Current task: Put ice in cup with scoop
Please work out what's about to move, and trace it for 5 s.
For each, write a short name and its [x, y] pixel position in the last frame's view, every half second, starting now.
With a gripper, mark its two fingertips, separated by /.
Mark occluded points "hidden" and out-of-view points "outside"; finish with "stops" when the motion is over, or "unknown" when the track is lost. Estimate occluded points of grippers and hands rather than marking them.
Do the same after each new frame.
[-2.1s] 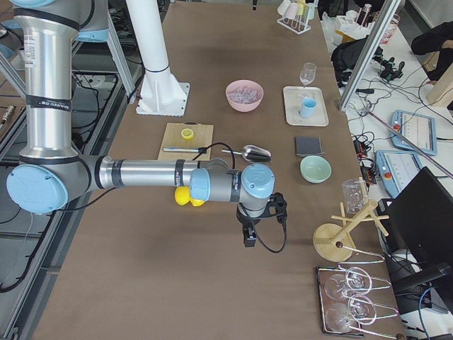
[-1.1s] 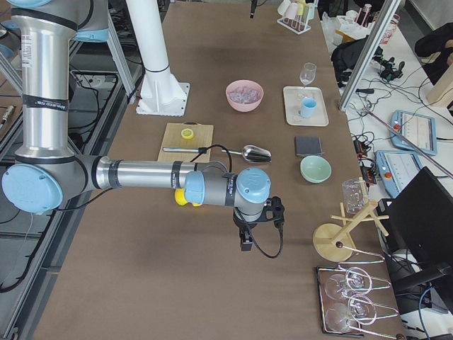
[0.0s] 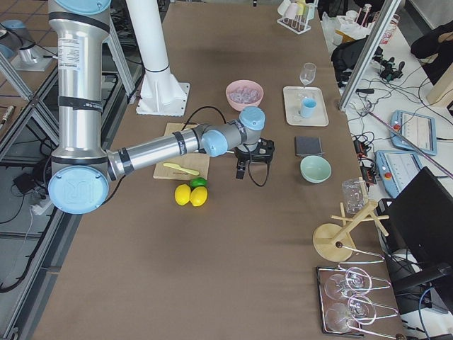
metal scoop: [253, 154] [253, 154] [253, 154] [253, 154] [253, 152] [256, 144] [258, 135] [257, 120] [251, 111] [246, 104] [241, 96]
robot's left gripper: [254, 2]/[254, 7] [257, 18]/[252, 22] [251, 47]/[240, 49] [243, 65]/[229, 66] [239, 72]/[225, 73] [244, 82]/[230, 84] [249, 85]/[235, 88] [253, 87]/[239, 90] [251, 89]/[236, 91] stops
robot's right gripper: [241, 159]/[238, 177] [231, 143]/[228, 159] [228, 144]/[226, 158] [227, 146]/[225, 159] [229, 155]/[229, 159] [230, 152]/[230, 155] [234, 137]/[235, 140] [236, 128]/[239, 131] [236, 119]/[240, 120] [235, 115]/[240, 116] [248, 105]/[253, 105]

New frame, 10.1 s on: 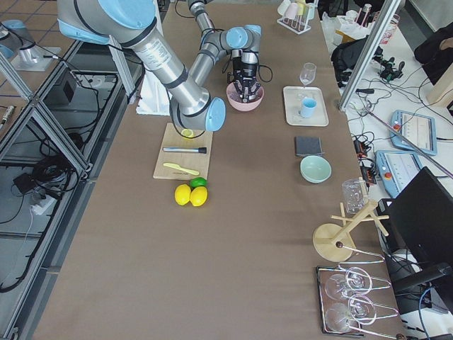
metal scoop: [245, 92] [245, 92] [245, 92] [246, 92] [247, 91] [248, 90] [255, 83] [263, 77] [267, 80] [276, 91] [285, 102]
robot's right gripper: [242, 103]/[246, 103] [242, 104]/[246, 104] [242, 104]/[246, 105] [241, 104]/[245, 104] [239, 105]/[243, 106] [239, 103]/[242, 103] [243, 100]/[247, 101] [250, 92]/[253, 94] [253, 99]/[256, 101] [257, 108]/[260, 111] [266, 109]/[269, 111]

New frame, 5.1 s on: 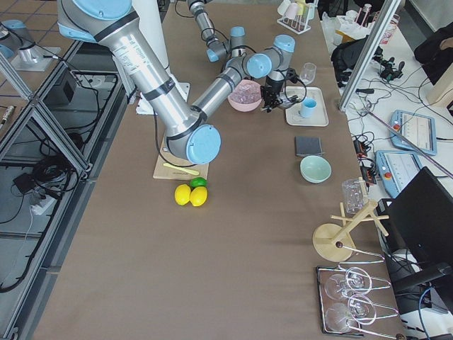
metal scoop: [286, 103] [288, 101] [291, 99] [293, 98] [295, 98] [297, 98] [299, 98] [300, 101] [296, 122] [288, 136] [278, 148]
robot's left gripper: [249, 90]/[235, 92] [249, 91]/[235, 92] [249, 90]/[235, 92] [249, 90]/[235, 92] [249, 90]/[235, 92] [249, 90]/[235, 92] [249, 90]/[235, 92] [251, 86]/[236, 88] [256, 64]/[243, 67] [269, 38]/[259, 44] [270, 21]/[264, 29]
robot's right gripper: [268, 108]/[271, 111] [278, 106]/[281, 108] [279, 100]/[281, 103] [276, 99]/[279, 101] [278, 97]/[281, 100] [280, 97]/[283, 99] [281, 96]/[284, 98] [284, 101]/[287, 104] [276, 120]/[279, 123] [260, 140]/[262, 144] [250, 150]/[249, 154]

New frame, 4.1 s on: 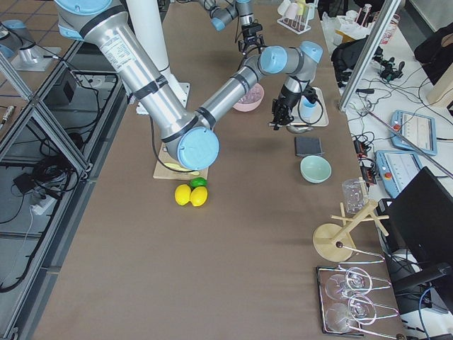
metal scoop: [294, 127] [285, 139] [276, 150] [269, 156] [262, 157] [256, 159] [253, 160] stops
robot's left gripper: [259, 57]/[246, 61] [270, 32]/[261, 39] [270, 17]/[264, 26] [262, 4]/[260, 12] outside/[254, 0] outside/[251, 0] outside outside stops
robot's right gripper: [273, 125]/[275, 128] [256, 144]/[257, 148] [248, 151]/[247, 154] [238, 149]/[237, 152] [231, 152]/[230, 156] [230, 154]/[229, 158] [228, 155]/[227, 158] [227, 155]/[226, 161] [236, 149]/[234, 162] [256, 154]/[257, 171] [262, 180]/[265, 202]

